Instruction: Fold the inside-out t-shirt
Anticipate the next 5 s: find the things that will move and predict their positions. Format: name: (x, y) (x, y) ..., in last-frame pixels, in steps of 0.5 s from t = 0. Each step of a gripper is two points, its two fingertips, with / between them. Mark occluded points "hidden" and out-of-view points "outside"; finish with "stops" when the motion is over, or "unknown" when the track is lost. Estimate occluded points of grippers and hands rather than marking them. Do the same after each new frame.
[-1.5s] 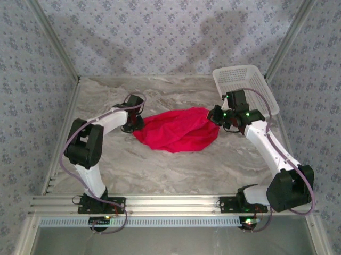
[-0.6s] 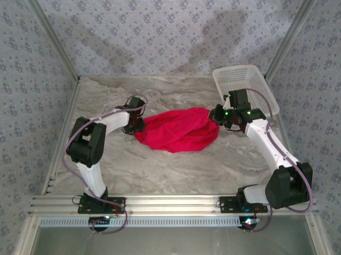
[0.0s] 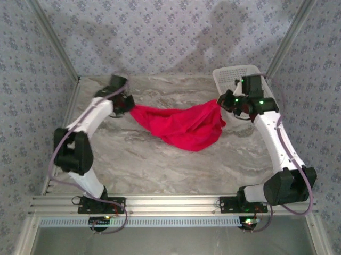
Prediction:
red t-shirt: (184, 124) (191, 123) (199, 123) (202, 123) (202, 124) (202, 124) (184, 113) (159, 96) (156, 102) (152, 129) (154, 135)
robot's left gripper: (129, 108)/(129, 108) (99, 83)/(99, 83) (69, 69)/(69, 69) (132, 111)/(138, 107) (147, 123)/(153, 122) (152, 125)/(154, 125) (117, 82)/(117, 82) (79, 62)/(79, 62) (53, 44)/(53, 44) (101, 82)/(101, 82) (131, 99)/(140, 96)
robot's right gripper: (219, 102)/(219, 102) (231, 92)/(231, 92) (242, 73)/(242, 73) (233, 86)/(233, 86) (232, 89)/(232, 89) (231, 89)/(231, 89) (246, 81)/(246, 81) (253, 76)/(253, 76) (258, 73)/(258, 73) (221, 104)/(221, 104) (209, 112)/(218, 118)

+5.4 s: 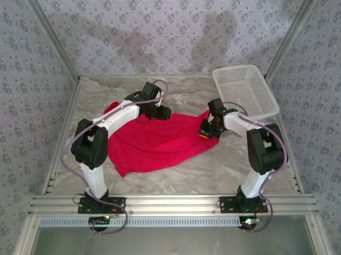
red t-shirt: (156, 140) (157, 142) (157, 142) (163, 131) (164, 134) (164, 134) (164, 133) (162, 131) (165, 136) stops
robot's left gripper: (160, 116)/(169, 116) (177, 126)/(189, 129) (187, 133)/(187, 133) (181, 88)/(181, 88) (184, 108)/(184, 108) (185, 106)/(185, 106) (185, 106)/(185, 106) (169, 102)/(169, 102) (174, 112)/(174, 112) (175, 117)/(181, 118) (187, 124)/(193, 128)
robot's right gripper: (201, 135)/(202, 135) (207, 150)/(207, 150) (207, 148)/(207, 148) (212, 149)/(212, 149) (206, 139)/(211, 141) (192, 121)/(193, 122) (183, 124)/(190, 127) (192, 110)/(192, 110) (205, 112)/(205, 112) (205, 125)/(205, 125) (205, 122)/(205, 122)

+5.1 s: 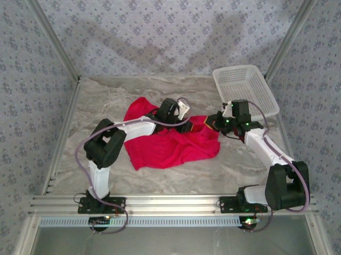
robot's left gripper: (189, 124)/(192, 126) (195, 108)/(195, 108) (186, 106)/(187, 106) (171, 120)/(174, 120) (174, 122)/(179, 122) (188, 125)/(193, 125) (188, 118)/(188, 118) (188, 124)/(188, 124) (187, 125)/(187, 125) (186, 125)/(186, 125) (183, 111)/(183, 111)
robot's right gripper: (205, 122)/(205, 122) (208, 124)/(208, 124) (204, 121)/(209, 123) (193, 125)/(199, 126) (195, 117)/(195, 117) (195, 114)/(195, 114) (210, 111)/(210, 111) (200, 117)/(205, 118) (191, 121)/(196, 123) (191, 118)/(191, 118) (201, 108)/(201, 108)

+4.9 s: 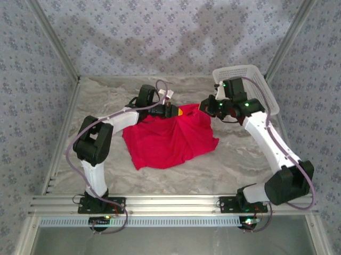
robot's left gripper: (181, 113)/(181, 113) (187, 115)/(187, 115) (190, 120)/(190, 120) (190, 120)/(190, 120) (173, 118)/(174, 118) (174, 122)/(176, 122) (171, 127)/(172, 127) (170, 126)/(170, 126) (153, 129)/(153, 129) (134, 126)/(134, 126) (123, 122)/(128, 118)
robot's right gripper: (200, 108)/(200, 108) (208, 106)/(209, 106) (201, 116)/(206, 119) (198, 118)/(198, 118) (209, 113)/(209, 113) (211, 136)/(215, 138) (198, 130)/(204, 133) (195, 125)/(195, 125) (201, 94)/(201, 94) (220, 119)/(220, 119) (224, 113)/(224, 113)

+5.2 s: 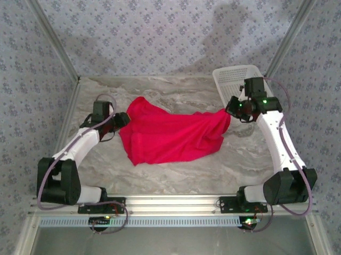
red t-shirt: (168, 133) (169, 133) (170, 133) (174, 129) (175, 104) (173, 84) (171, 112) (165, 139) (165, 141) (163, 131) (161, 114)
robot's left gripper: (122, 122)/(128, 119) (141, 126)/(147, 125) (136, 135)/(137, 135) (129, 120)/(129, 120) (105, 76)/(105, 76) (60, 37)/(60, 37) (80, 60)/(80, 60) (103, 93)/(110, 86) (131, 130)/(141, 125) (123, 127)/(132, 121) (136, 118)/(146, 115)
robot's right gripper: (228, 110)/(228, 110) (226, 110)/(226, 110) (229, 110)/(229, 110) (233, 108)/(233, 108) (252, 73)/(252, 73) (277, 45)/(277, 45) (251, 60)/(251, 60) (209, 79)/(216, 85) (195, 128)/(205, 132) (194, 131)/(203, 135) (197, 127)/(206, 129)

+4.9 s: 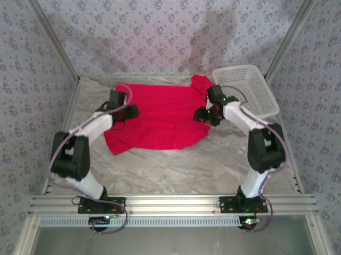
red t-shirt: (161, 114) (161, 114) (161, 113) (162, 121) (162, 131) stops
robot's left gripper: (127, 115)/(136, 112) (164, 141)/(177, 147) (174, 139)/(174, 139) (170, 128)/(170, 128) (170, 140)/(172, 141) (171, 130)/(180, 135) (178, 131)/(187, 138) (185, 135)/(190, 139) (181, 121)/(181, 121) stops
robot's right gripper: (196, 120)/(205, 123) (199, 136)/(206, 139) (202, 135)/(202, 135) (208, 132)/(208, 132) (202, 126)/(205, 127) (201, 131)/(210, 135) (204, 140)/(204, 140) (205, 140)/(205, 140) (217, 144)/(217, 144) (210, 140)/(215, 141) (197, 130)/(199, 131)

